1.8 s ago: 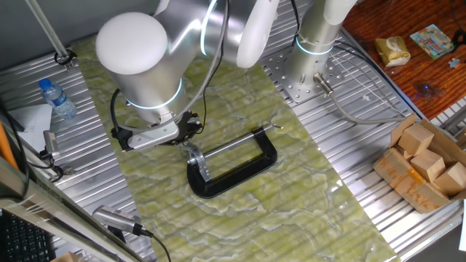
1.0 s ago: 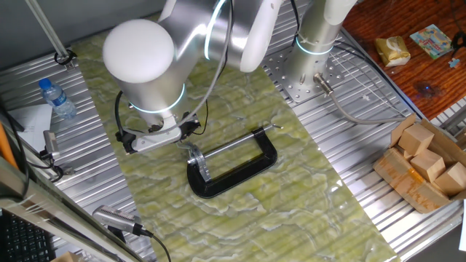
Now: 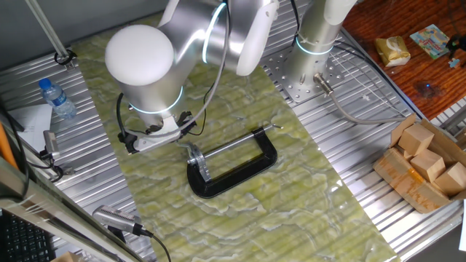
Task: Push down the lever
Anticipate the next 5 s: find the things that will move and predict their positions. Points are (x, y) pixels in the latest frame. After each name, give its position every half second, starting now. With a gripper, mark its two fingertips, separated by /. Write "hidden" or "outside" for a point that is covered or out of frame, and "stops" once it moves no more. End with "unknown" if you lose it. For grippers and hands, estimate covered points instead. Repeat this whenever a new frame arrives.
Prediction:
gripper: (180, 138)/(180, 138) (180, 137)/(180, 137) (181, 133)/(181, 133) (178, 136)/(178, 136) (177, 133)/(177, 133) (175, 133)/(175, 133) (174, 133)/(174, 133) (174, 132)/(174, 132) (174, 129)/(174, 129) stops

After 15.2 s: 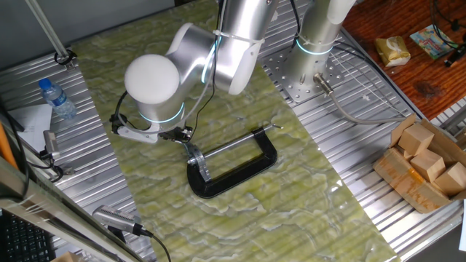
gripper: (177, 138)/(177, 138) (178, 140)/(178, 140) (179, 140)/(179, 140) (180, 142)/(180, 142) (181, 143)/(181, 143) (181, 144)/(181, 144) (180, 143)/(180, 143) (180, 136)/(180, 136) (188, 133)/(188, 133) (215, 130)/(215, 130) (242, 129)/(242, 129)

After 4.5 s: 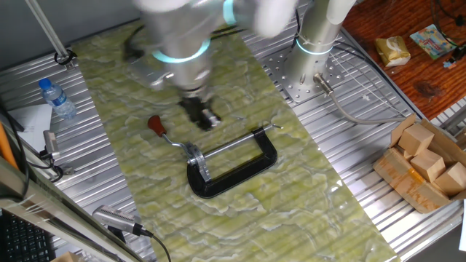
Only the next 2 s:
gripper: (209, 130)/(209, 130) (239, 131)/(239, 131) (245, 123)/(245, 123) (236, 115)/(236, 115) (225, 111)/(225, 111)

